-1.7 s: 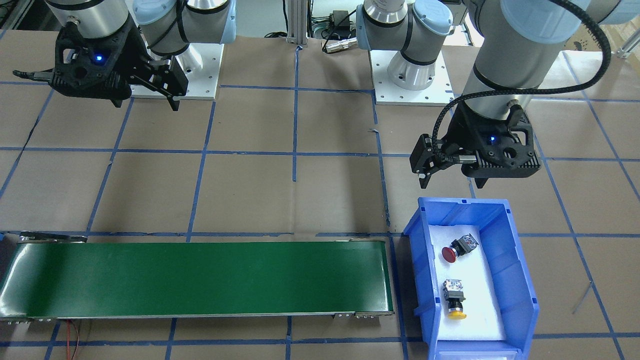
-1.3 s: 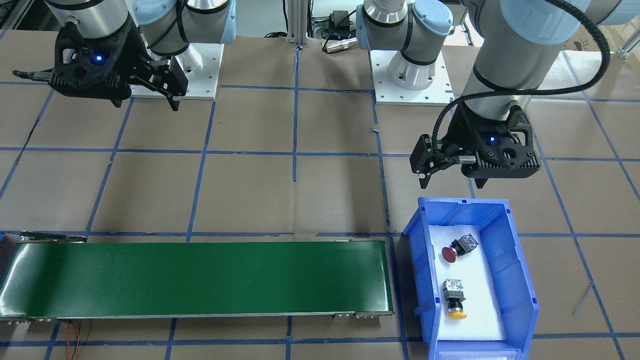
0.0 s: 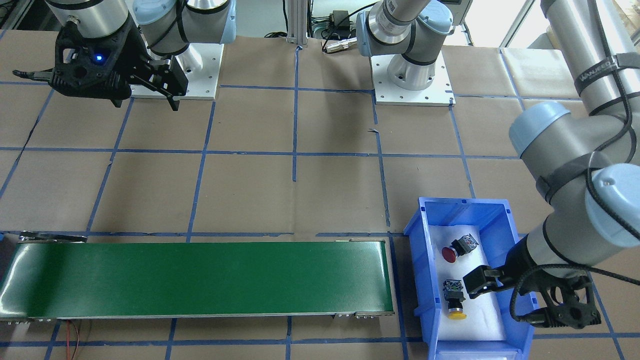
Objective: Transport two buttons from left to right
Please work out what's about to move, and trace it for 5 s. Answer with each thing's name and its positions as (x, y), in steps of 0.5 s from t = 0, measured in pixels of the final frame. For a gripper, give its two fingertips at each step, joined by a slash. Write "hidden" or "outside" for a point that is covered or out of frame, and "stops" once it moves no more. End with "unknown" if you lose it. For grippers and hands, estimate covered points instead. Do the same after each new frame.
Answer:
yellow push button: (454, 299) (454, 299) (454, 299) (454, 299) (454, 299) (454, 299) (454, 299) (462, 298) (443, 291) (419, 282) (395, 273)
robot's left gripper: (517, 291)/(471, 294) (502, 298)/(460, 301) (486, 300)/(452, 302) (475, 301)/(443, 303) (473, 301)/(444, 303) (469, 302)/(444, 303) (466, 303)/(443, 305) (474, 304)/(460, 305) (494, 275)/(479, 275) (476, 251)/(459, 251) (414, 273)/(397, 274)

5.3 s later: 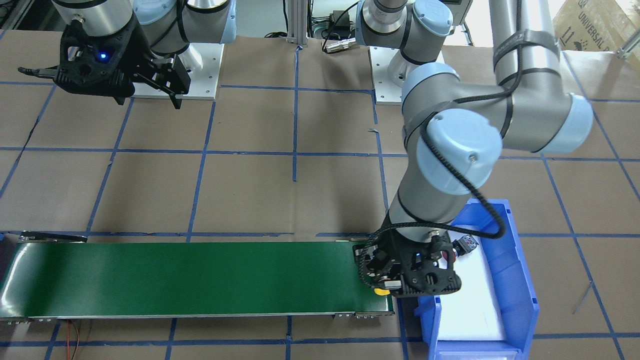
yellow push button: (378, 276) hidden hidden hidden hidden (320, 292) (314, 292) (308, 292) (302, 292) (295, 292) (287, 292)
robot's left gripper: (376, 279)/(360, 280) (357, 286)/(342, 287) (356, 288)/(338, 289) (393, 285)/(347, 287) (491, 283)/(442, 277) (512, 273)/(464, 254) (518, 260)/(474, 233) (504, 254)/(466, 229) (491, 256)/(460, 235) (475, 260)/(447, 241) (467, 259)/(439, 240)
robot's right gripper: (177, 105)/(125, 101) (177, 105)/(125, 101) (177, 105)/(125, 101) (177, 105)/(125, 101) (177, 105)/(125, 101) (177, 105)/(125, 101) (178, 104)/(126, 101) (178, 103)/(126, 101) (178, 103)/(126, 101) (180, 105)/(128, 103) (186, 133)/(135, 132)

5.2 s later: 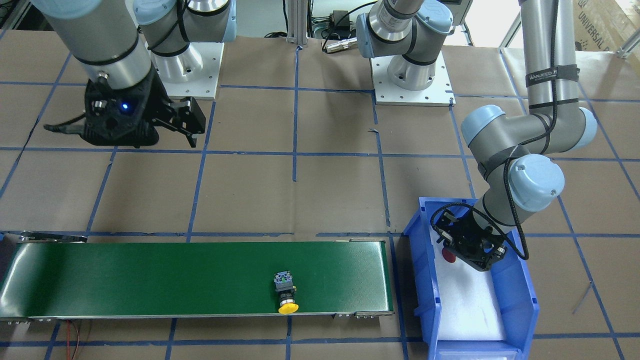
yellow push button: (285, 292) (278, 292) (270, 292) (264, 293) (257, 293) (249, 293) (244, 293) (187, 280) (128, 267) (76, 256) hidden
red push button: (460, 248) (460, 248) (460, 248) (461, 249) (472, 245) (485, 240) (497, 229) hidden hidden hidden hidden
robot's left gripper: (467, 259)/(440, 240) (467, 259)/(441, 241) (465, 258)/(440, 242) (462, 259)/(442, 247) (463, 260)/(449, 251) (483, 252)/(466, 244) (499, 240)/(479, 235) (470, 242)/(450, 239) (408, 251)/(389, 250) (363, 272)/(346, 272) (362, 280)/(344, 280)
robot's right gripper: (197, 150)/(146, 151) (230, 211)/(182, 213) (246, 247)/(201, 248) (259, 269)/(214, 271) (264, 275)/(220, 277) (267, 280)/(225, 283) (254, 284)/(234, 286) (229, 282)/(209, 286) (159, 271)/(137, 276) (83, 240)/(61, 245) (20, 219)/outside

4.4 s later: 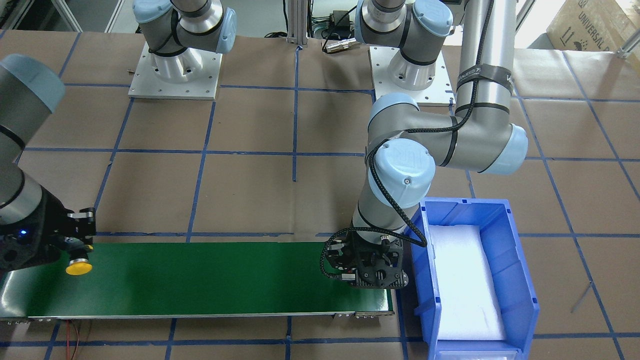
red push button: hidden hidden (351, 285) (345, 290) (340, 295) (334, 300) (328, 301) (322, 301) (316, 301) (309, 301) (300, 301)
robot's left gripper: (365, 271)/(347, 271) (361, 279)/(344, 278) (362, 289)/(344, 288) (373, 282)/(337, 282) (387, 280)/(343, 280) (422, 281)/(374, 272) (445, 264)/(397, 250) (462, 217)/(413, 201) (484, 176)/(436, 163) (479, 181)/(432, 167) (488, 179)/(441, 167)
robot's right gripper: (90, 243)/(68, 248) (28, 221)/(6, 225) outside outside outside outside outside outside outside outside outside

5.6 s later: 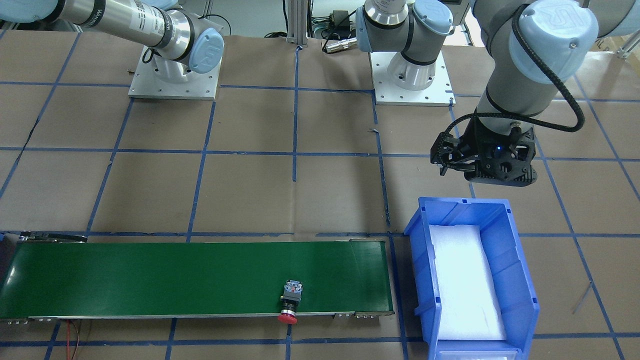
red push button: (290, 301) (282, 301) (275, 302) (267, 302) (260, 302) (253, 302) (246, 302) (239, 302) (233, 302) (227, 302) (220, 302)
robot's right gripper: outside outside outside outside outside outside outside (49, 258)/(3, 266) (122, 257)/(73, 264) (173, 275)/(123, 279) (209, 294)/(164, 293)

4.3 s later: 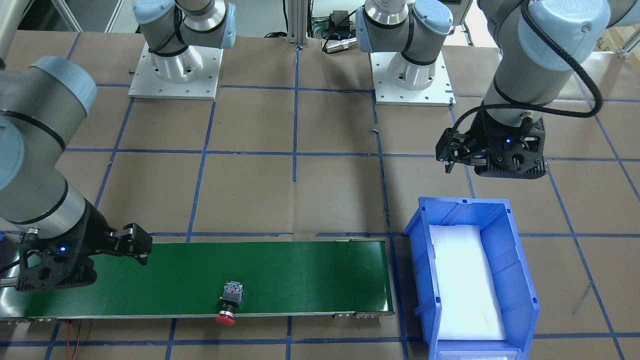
red push button: (230, 302) (223, 302) (215, 303) (208, 303) (197, 304) (187, 305) (136, 293) (53, 271) hidden hidden hidden
robot's left gripper: (498, 172)/(449, 170) (497, 172)/(448, 170) (498, 172)/(449, 170) (495, 171)/(446, 168) (492, 162)/(442, 159) (468, 161)/(418, 161) stops
robot's right gripper: (156, 266)/(106, 272) (200, 289)/(153, 290) (213, 296)/(169, 295) (215, 297)/(172, 294) (217, 302)/(175, 299) (203, 311)/(182, 309) (161, 308)/(141, 309) (69, 279)/(46, 282) outside outside outside

